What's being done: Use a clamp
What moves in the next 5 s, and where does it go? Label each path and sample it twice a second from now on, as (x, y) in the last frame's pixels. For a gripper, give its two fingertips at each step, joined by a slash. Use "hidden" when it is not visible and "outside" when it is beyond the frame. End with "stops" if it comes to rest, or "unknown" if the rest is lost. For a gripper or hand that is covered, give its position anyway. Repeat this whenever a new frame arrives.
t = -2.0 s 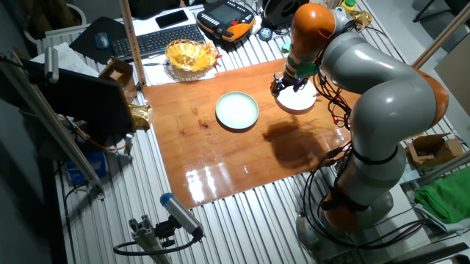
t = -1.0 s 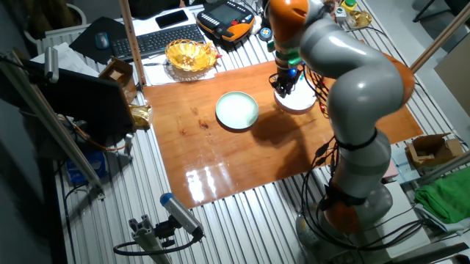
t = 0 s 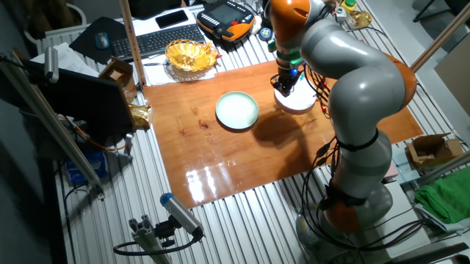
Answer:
gripper: (284, 95)/(284, 95) (284, 95)/(284, 95) (284, 95)/(284, 95) (284, 95)/(284, 95) (284, 95)/(284, 95) (292, 90)/(292, 90) (302, 86)/(302, 86) (311, 81)/(311, 81) (321, 78)/(321, 78) stops

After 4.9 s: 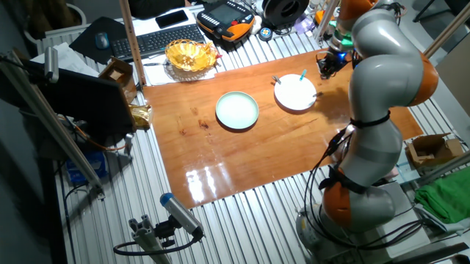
gripper: (321, 78)/(322, 78) (322, 81)/(331, 81) (322, 87)/(333, 87) (320, 91)/(331, 91) (317, 90)/(328, 90) (316, 91)/(326, 91) (314, 94)/(323, 94) (313, 94)/(322, 95) stops

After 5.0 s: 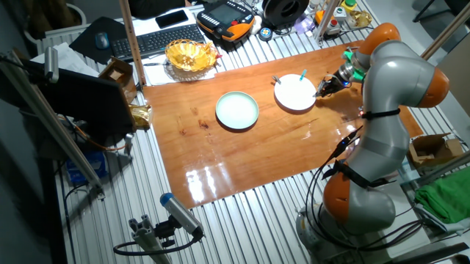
grey clothespin: (317, 95) (316, 94) (316, 93) (315, 91) (314, 90) (311, 89) (305, 90) (304, 90) (304, 90) (303, 90) (294, 89)
gripper: (315, 95)/(318, 95) (315, 95)/(318, 95) (316, 94)/(318, 94) (318, 92)/(319, 92) (315, 90)/(316, 90) (308, 89)/(309, 89) (303, 90)/(304, 91) (303, 90)/(304, 91) (303, 91)/(304, 91) (303, 91)/(304, 91) (291, 91)/(293, 91)

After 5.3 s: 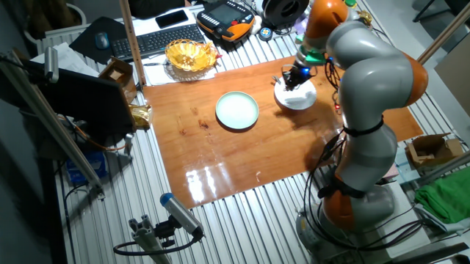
grey clothespin: (286, 89) (275, 91) (264, 96) (260, 100) (259, 104) stops
gripper: (286, 89)/(287, 89) (276, 91)/(277, 91) (264, 96)/(265, 96) (260, 100)/(261, 100) (258, 104)/(259, 104) stops

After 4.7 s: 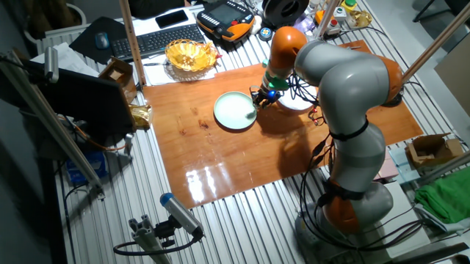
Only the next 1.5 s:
gripper: (255, 107)/(261, 107) (256, 103)/(262, 103) (264, 99)/(266, 99) (277, 97)/(278, 97)

